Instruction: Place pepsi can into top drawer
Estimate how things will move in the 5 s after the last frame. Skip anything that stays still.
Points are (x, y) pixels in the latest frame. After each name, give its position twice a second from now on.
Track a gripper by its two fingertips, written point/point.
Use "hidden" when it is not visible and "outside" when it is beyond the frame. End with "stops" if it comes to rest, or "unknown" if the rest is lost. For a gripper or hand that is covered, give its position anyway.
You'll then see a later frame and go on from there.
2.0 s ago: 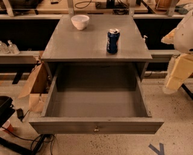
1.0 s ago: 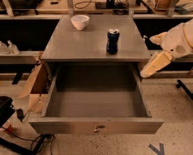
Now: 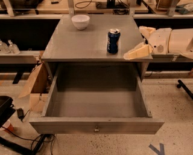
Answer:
blue Pepsi can: (113, 41) (113, 41) (113, 41) (113, 41) (112, 41) (110, 41) (106, 39) (98, 44) (91, 60) (87, 74) (84, 80)
robot gripper with cream fingers: (125, 57)/(140, 28) (121, 57)/(136, 29) (116, 53)/(132, 29) (109, 47)/(127, 28) (105, 43)/(119, 30) (102, 40)/(110, 31) (97, 38)/(107, 29) (88, 45)/(98, 33) (82, 61)/(92, 49) (78, 76)/(87, 63) (76, 82)/(84, 70)

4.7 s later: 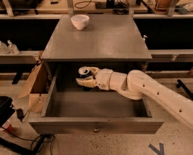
blue Pepsi can: (85, 79) (84, 81) (83, 83) (80, 87) (79, 90) (79, 91) (78, 92) (78, 93) stops
robot gripper with cream fingers: (77, 81)/(85, 68) (76, 83)/(84, 70) (75, 85)/(82, 73) (73, 90)/(79, 77) (72, 94)/(78, 80) (72, 94)/(76, 79) (71, 95)/(75, 78) (72, 99)/(77, 76) (73, 105)/(78, 74) (75, 104)/(78, 72) (81, 100)/(81, 65)

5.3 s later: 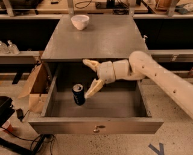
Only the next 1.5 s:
robot gripper with cream fingers: (85, 97)/(84, 61) (89, 78)/(94, 42) (93, 59)/(105, 22) (95, 46)/(112, 9)

